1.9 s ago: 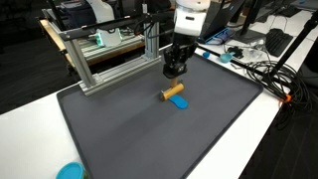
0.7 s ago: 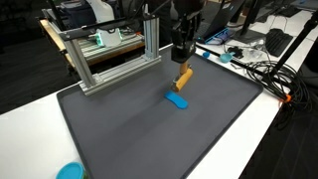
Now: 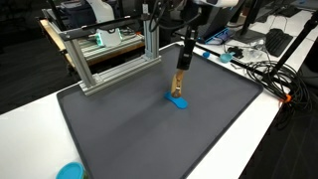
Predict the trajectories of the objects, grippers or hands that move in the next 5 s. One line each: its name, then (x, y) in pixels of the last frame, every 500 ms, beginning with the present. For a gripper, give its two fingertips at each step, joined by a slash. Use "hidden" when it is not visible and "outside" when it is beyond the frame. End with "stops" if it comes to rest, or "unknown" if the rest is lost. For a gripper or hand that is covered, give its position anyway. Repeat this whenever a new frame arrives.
wooden roller with handle: (177, 83) (178, 83) (178, 83) (174, 81) (173, 82) (173, 87) (173, 91) stops
gripper: (183, 62)/(184, 56) (186, 63)/(184, 57) (182, 62)/(177, 55) (179, 63)/(171, 58) (178, 65)/(170, 60) (179, 69)/(170, 64) (179, 74)/(170, 68) (180, 76)/(172, 70) stops

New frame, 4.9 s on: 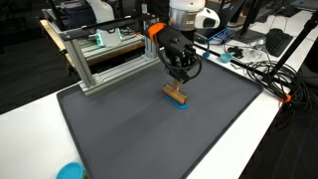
wooden roller with handle: (175, 92) (175, 92) (177, 92) (180, 89) (182, 86) (180, 86) (178, 89) (177, 91) (176, 92) stops
gripper: (182, 76)/(173, 70) (181, 76)/(173, 70) (182, 76)/(174, 70) (187, 73)/(178, 68) (186, 69)/(178, 64) (185, 67)/(177, 62) (183, 75)/(176, 69) (179, 77)/(173, 70) (180, 76)/(174, 70) stops

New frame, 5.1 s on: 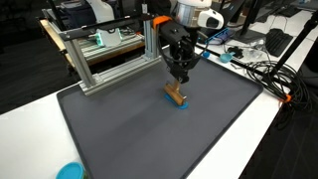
wooden roller with handle: (175, 93) (170, 95) (165, 97) (161, 98) (167, 74) (172, 49) (169, 34) (166, 34) (153, 36) (143, 34) (139, 34)
gripper: (182, 76)/(175, 69) (181, 76)/(175, 70) (180, 76)/(173, 70) (171, 81)/(165, 74) (172, 67)/(166, 60) (171, 20)/(170, 15) (167, 7)/(171, 3) (163, 10)/(168, 6) (147, 14)/(156, 11) (137, 7)/(146, 5) (133, 10)/(141, 7)

